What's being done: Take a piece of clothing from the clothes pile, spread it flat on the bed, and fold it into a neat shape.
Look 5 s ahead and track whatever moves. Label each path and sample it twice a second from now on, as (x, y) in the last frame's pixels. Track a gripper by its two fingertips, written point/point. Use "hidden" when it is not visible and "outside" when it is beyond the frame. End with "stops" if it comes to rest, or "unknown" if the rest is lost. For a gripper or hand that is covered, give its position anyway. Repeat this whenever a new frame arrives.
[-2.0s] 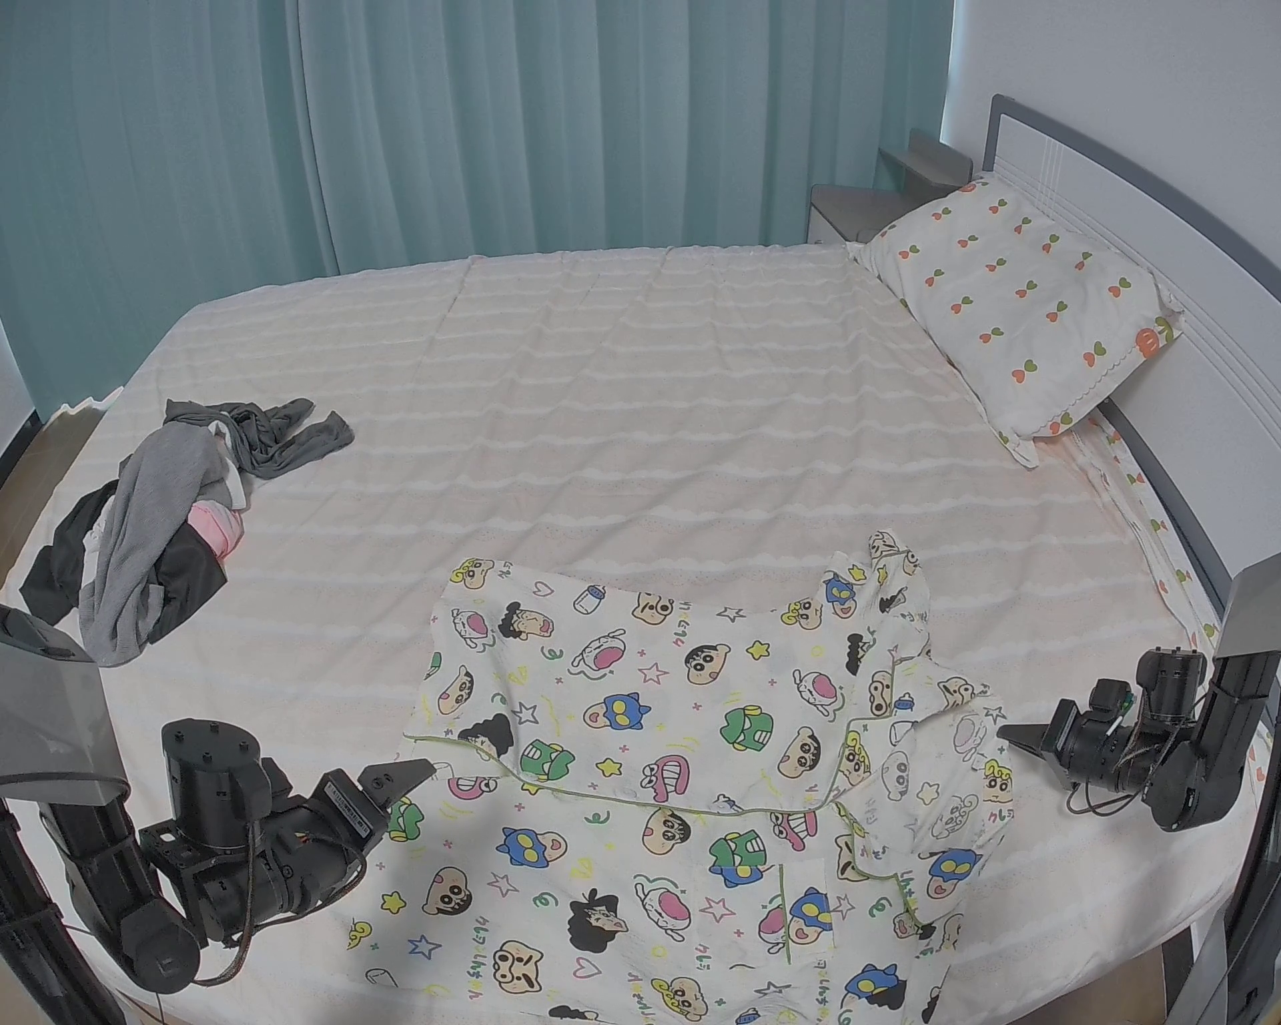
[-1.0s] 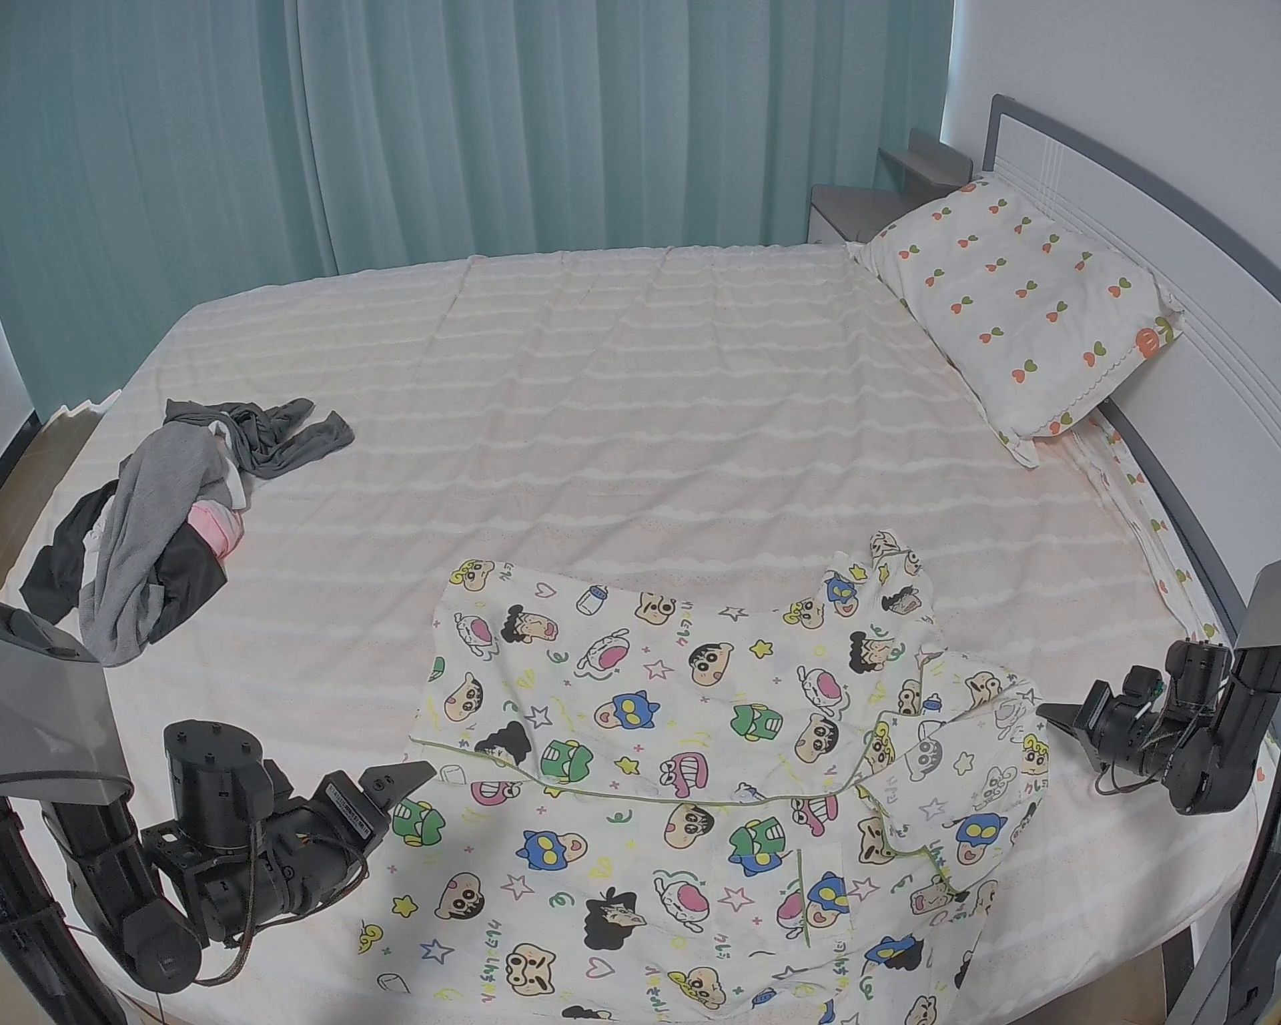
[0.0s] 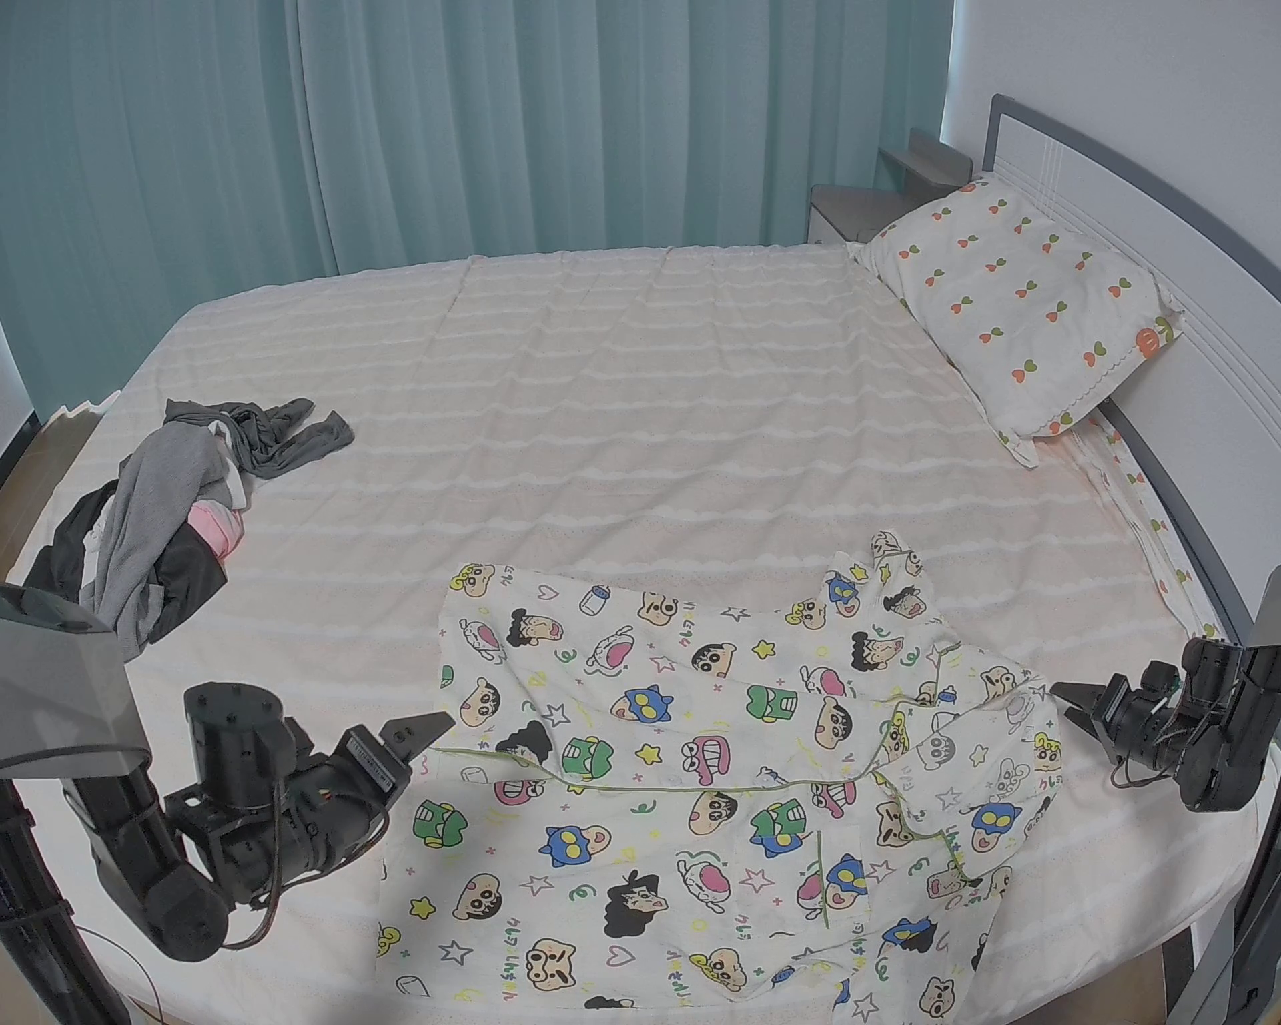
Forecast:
robot's left gripper: (404, 781)/(454, 713) (476, 759)/(528, 679) (484, 778)/(535, 698) (471, 760)/(486, 735) (455, 748)/(457, 744) (473, 749)/(475, 745) (500, 774)/(502, 770) (491, 763)/(494, 760) (435, 723)/(437, 720) (376, 695)/(378, 692) (447, 719)/(450, 716)

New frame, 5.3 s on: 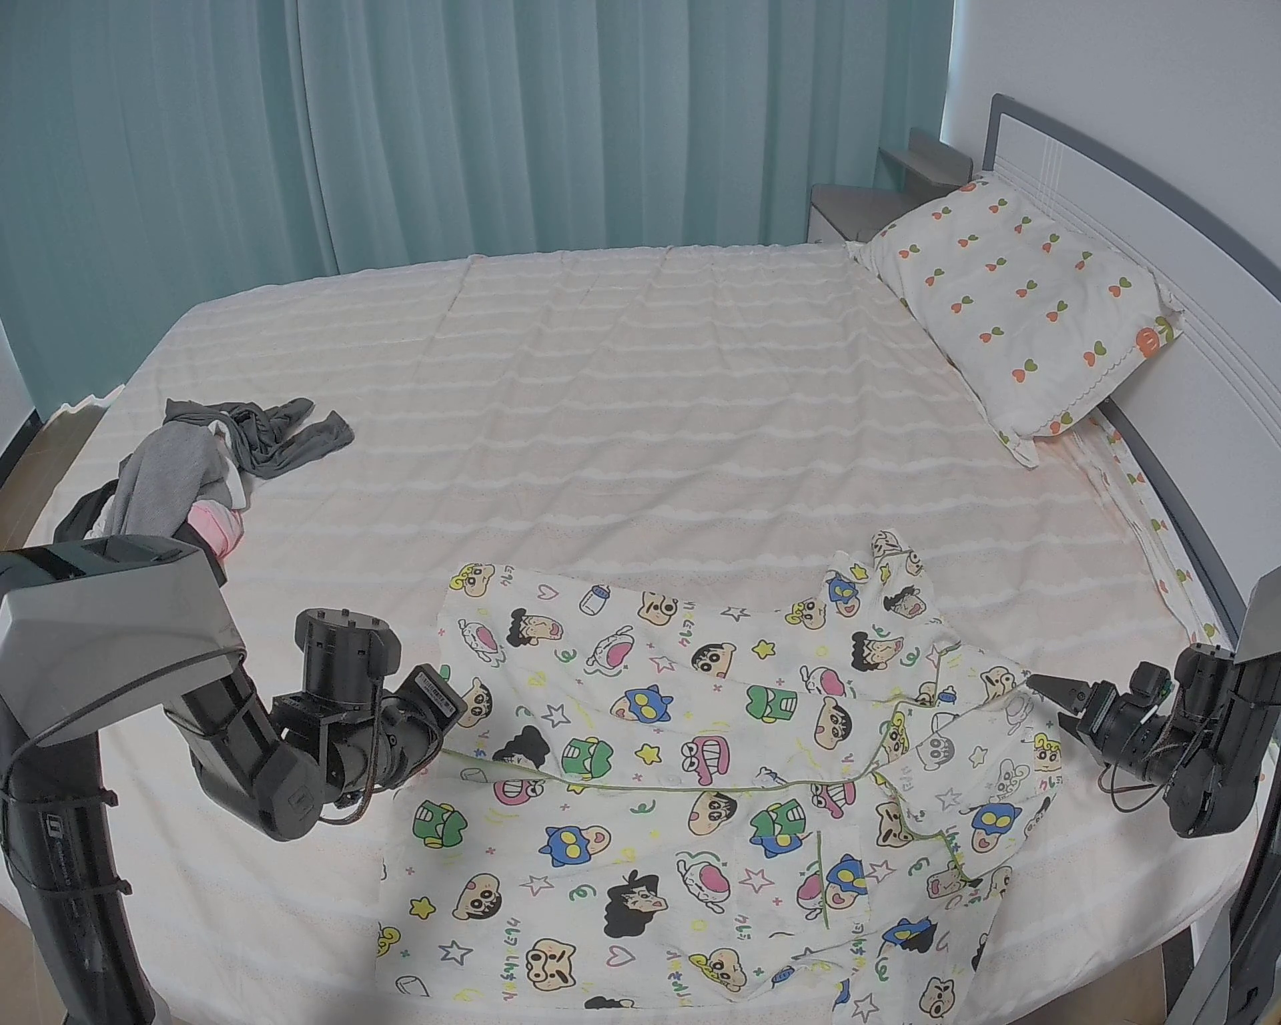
robot's left gripper: (453, 711)/(455, 708) (429, 713)/(431, 710) (431, 674)/(433, 672) (453, 730)/(456, 728) (426, 734)/(429, 731) (411, 713)/(413, 710) (390, 720)/(436, 641) (390, 738)/(432, 652) (400, 767)/(444, 683) (408, 779)/(454, 697) (414, 781)/(460, 700)
robot's right gripper: (1032, 681)/(1058, 718) (1032, 682)/(1058, 719) (1031, 683)/(1057, 720) (1031, 683)/(1057, 720) (1031, 684)/(1057, 720) (1032, 679)/(1059, 715) (1038, 648)/(1065, 683) (1006, 547)/(1035, 591) (928, 481)/(962, 531) (901, 514)/(937, 560) (894, 547)/(932, 591)

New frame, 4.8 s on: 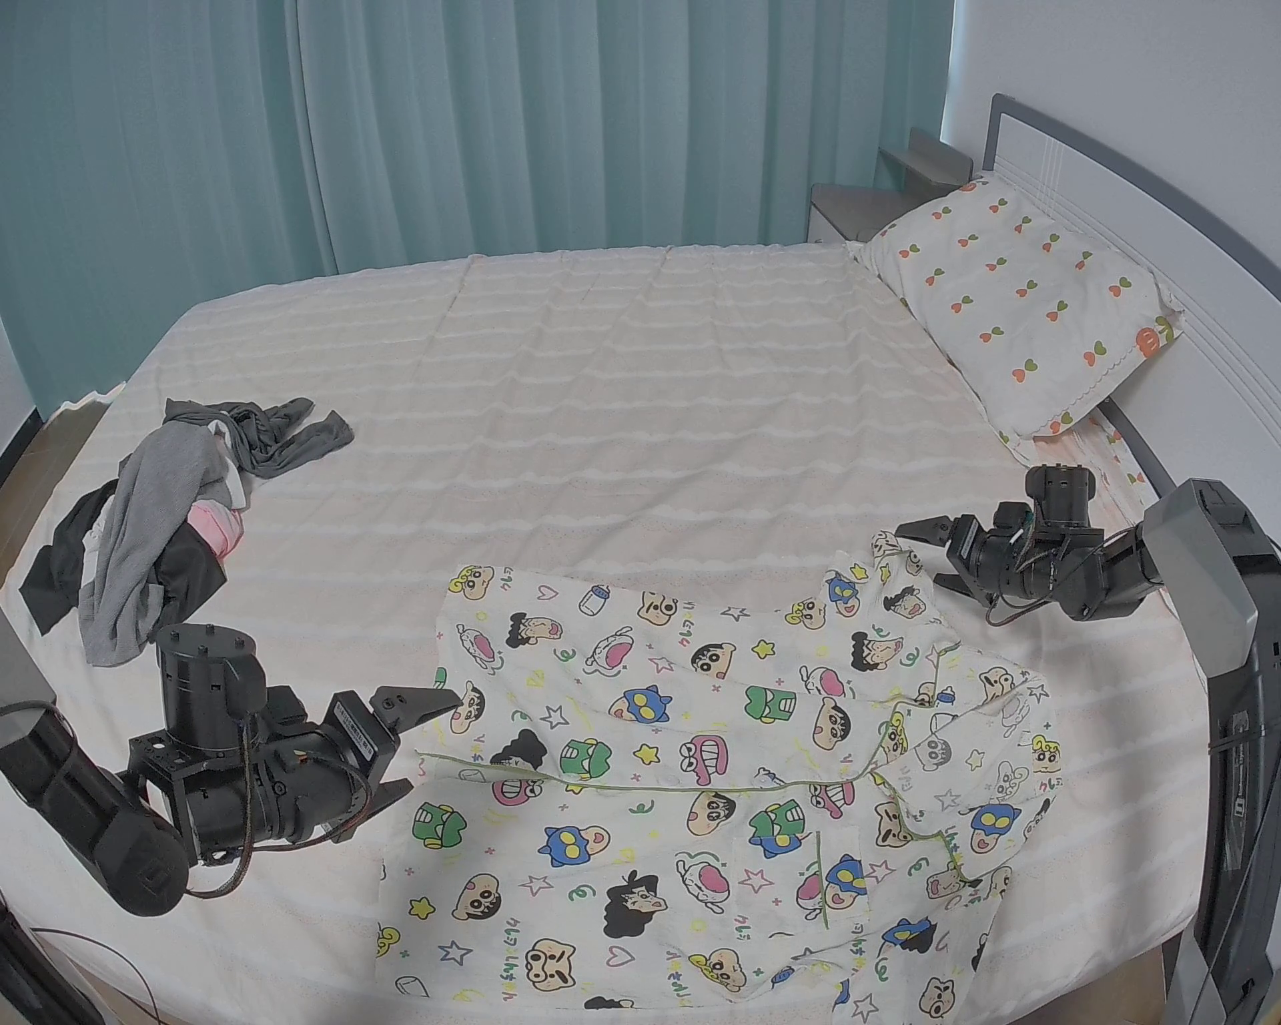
white cartoon-print pajama shirt: (709, 777) (709, 777) (710, 775) (712, 774) (715, 771) (715, 771) (715, 767) (713, 708) (711, 665) (711, 652) (711, 647)
robot's left gripper: (410, 783)/(457, 703) (415, 785)/(462, 706) (415, 790)/(463, 711) (415, 788)/(462, 710) (414, 789)/(461, 710) (414, 787)/(461, 708) (414, 786)/(460, 705) (408, 779)/(450, 694) (382, 822)/(447, 760) (394, 830)/(464, 770) (413, 827)/(479, 763)
robot's right gripper: (898, 538)/(935, 583) (900, 560)/(924, 587) (916, 564)/(918, 566) (937, 549)/(938, 550) (947, 563)/(949, 565) (934, 546)/(964, 580) (975, 542)/(1014, 594) (1022, 625)/(1055, 672) (1037, 707)/(1061, 740) (1060, 703)/(1073, 736) (1060, 704)/(1073, 737)

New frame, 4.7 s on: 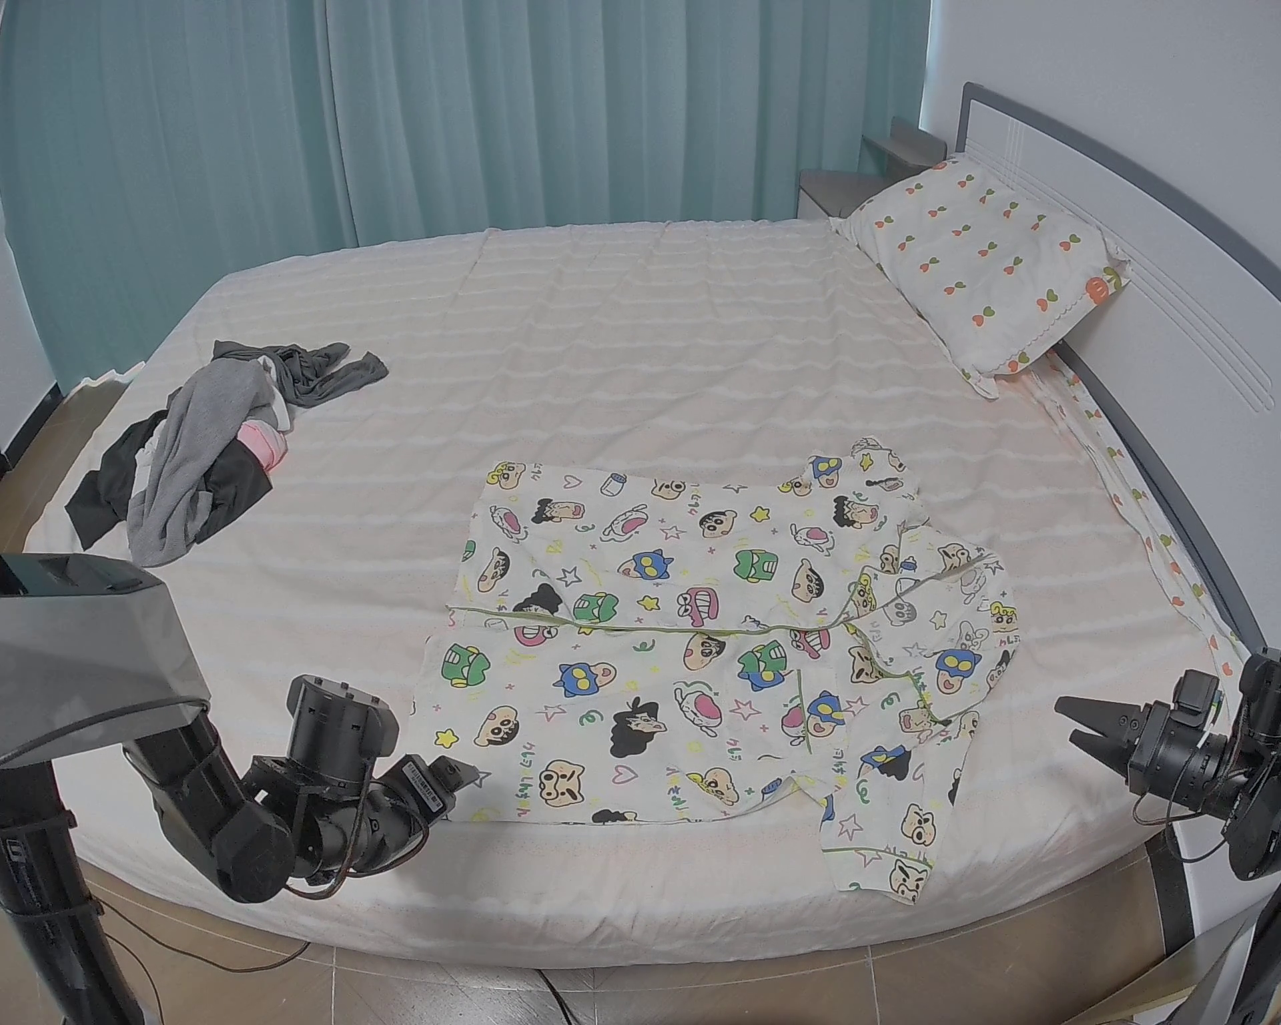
robot's left gripper: (402, 834)/(473, 776) (408, 814)/(473, 750) (441, 787)/(446, 782) (428, 784)/(430, 781) (406, 775)/(409, 772) (399, 756)/(401, 752) (397, 748)/(400, 745) (405, 755)/(408, 752) (406, 755)/(408, 752) (408, 784)/(411, 782) (407, 810)/(410, 808)
robot's right gripper: (1061, 703)/(1074, 736) (1059, 705)/(1072, 739) (1050, 716)/(1065, 750) (972, 799)/(1008, 815) (912, 863)/(955, 870) (899, 854)/(941, 865) (885, 857)/(931, 866) (866, 853)/(910, 858) (901, 884)/(903, 884) (908, 891)/(910, 892) (931, 923)/(934, 923)

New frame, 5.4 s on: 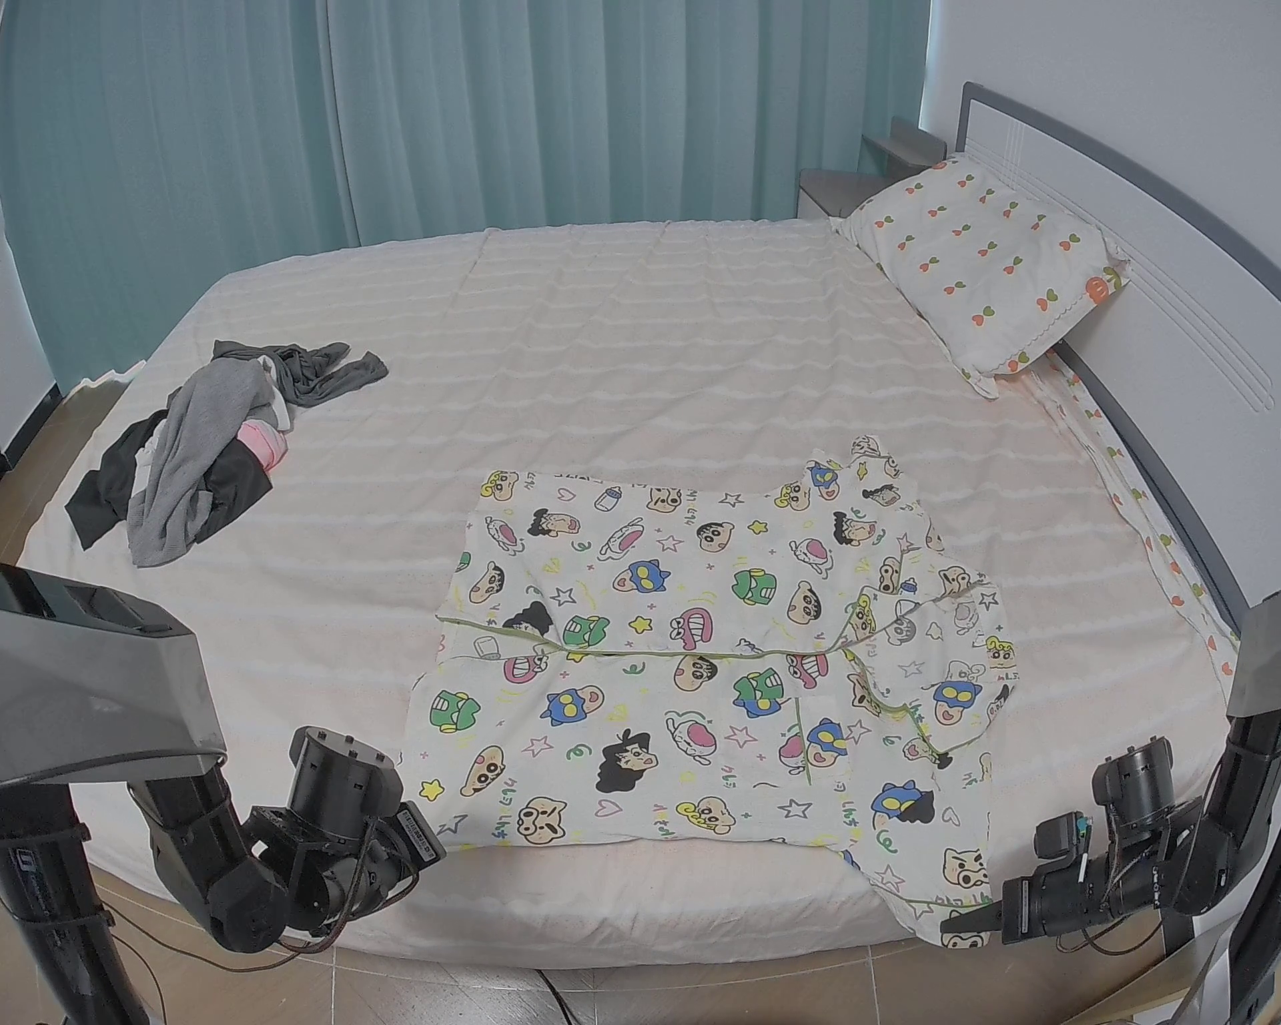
white cartoon-print pajama shirt: (711, 669) (711, 681) (713, 679) (715, 659) (717, 639) (716, 630) stops
robot's left gripper: (410, 844)/(414, 842) (406, 868)/(410, 866) (413, 837)/(417, 835) (427, 758)/(431, 756) (430, 675)/(434, 672) (448, 637)/(452, 634) (449, 637)/(452, 634) (432, 660)/(475, 614) (370, 634)/(419, 557) (396, 763)/(431, 672) (388, 748)/(426, 660)
robot's right gripper: (946, 933)/(948, 932) (957, 950)/(960, 949) (957, 909)/(959, 909) (964, 840)/(965, 840) (960, 746)/(961, 746) (941, 671)/(942, 671) (939, 629)/(940, 630) (924, 614)/(940, 629) (989, 584)/(1002, 628) (959, 615)/(983, 673) (877, 667)/(918, 700)

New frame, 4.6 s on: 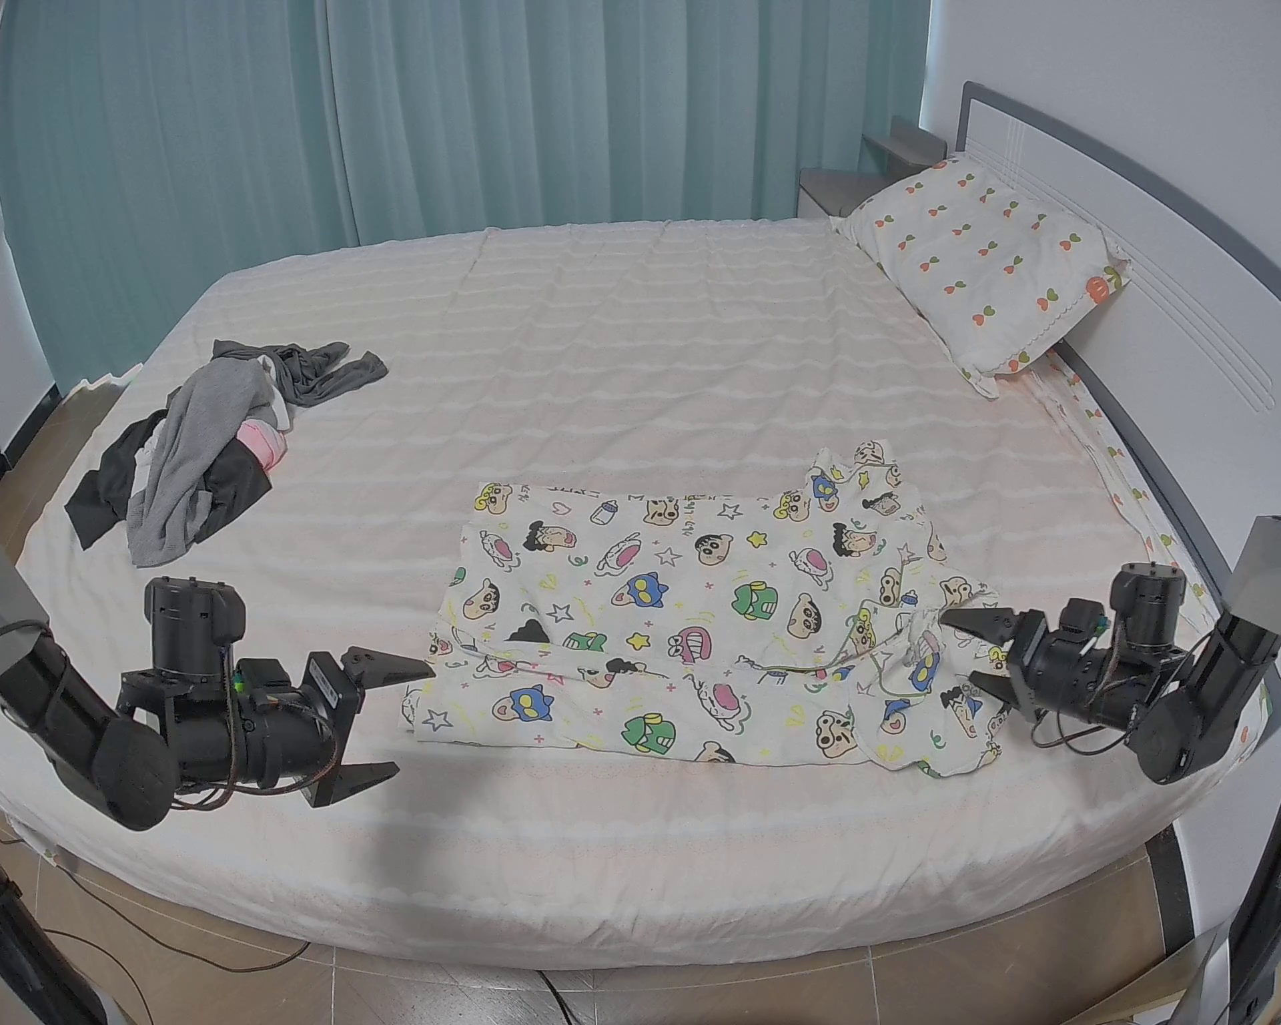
robot's left gripper: (393, 762)/(425, 670) (400, 764)/(440, 677) (416, 803)/(461, 721) (423, 816)/(470, 737) (425, 825)/(473, 748) (430, 829)/(480, 753) stops
robot's right gripper: (926, 626)/(957, 681) (885, 672)/(928, 705) (910, 629)/(958, 664) (948, 581)/(997, 614) (878, 595)/(932, 613) (857, 631)/(916, 638) (865, 648)/(877, 648) (861, 616)/(865, 616) (826, 609)/(854, 608) (831, 575)/(900, 578) (863, 593)/(931, 594)

